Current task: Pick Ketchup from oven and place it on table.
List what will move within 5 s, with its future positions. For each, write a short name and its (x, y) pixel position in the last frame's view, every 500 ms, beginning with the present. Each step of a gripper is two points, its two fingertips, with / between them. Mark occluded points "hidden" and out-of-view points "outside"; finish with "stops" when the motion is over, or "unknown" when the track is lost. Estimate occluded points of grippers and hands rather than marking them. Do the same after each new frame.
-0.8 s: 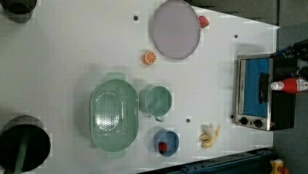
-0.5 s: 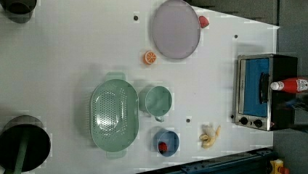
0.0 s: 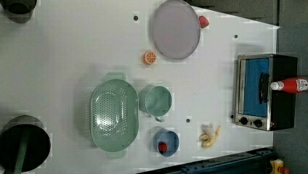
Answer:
red ketchup bottle: (296, 85) (296, 85) (296, 85) (296, 85) (296, 85) (299, 85) (303, 84) (305, 82) (304, 73) (285, 65) (241, 78)
black robot gripper: outside (302, 85)/(307, 105) (302, 86)/(307, 106) (300, 83)/(302, 103) (295, 77)/(295, 98) (297, 77)/(298, 96) (300, 76)/(301, 94) (302, 73)/(304, 90) (300, 65)/(305, 81) (272, 56)/(287, 73) (228, 71)/(247, 85)

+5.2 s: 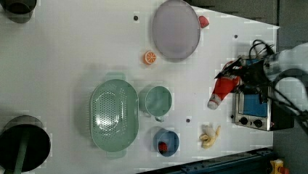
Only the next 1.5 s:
red ketchup bottle: (225, 84) (215, 91) (208, 94) (201, 96)
black robot gripper: (215, 77)/(231, 92) (220, 76)/(233, 91) (234, 65)/(245, 84) (247, 55)/(256, 77)

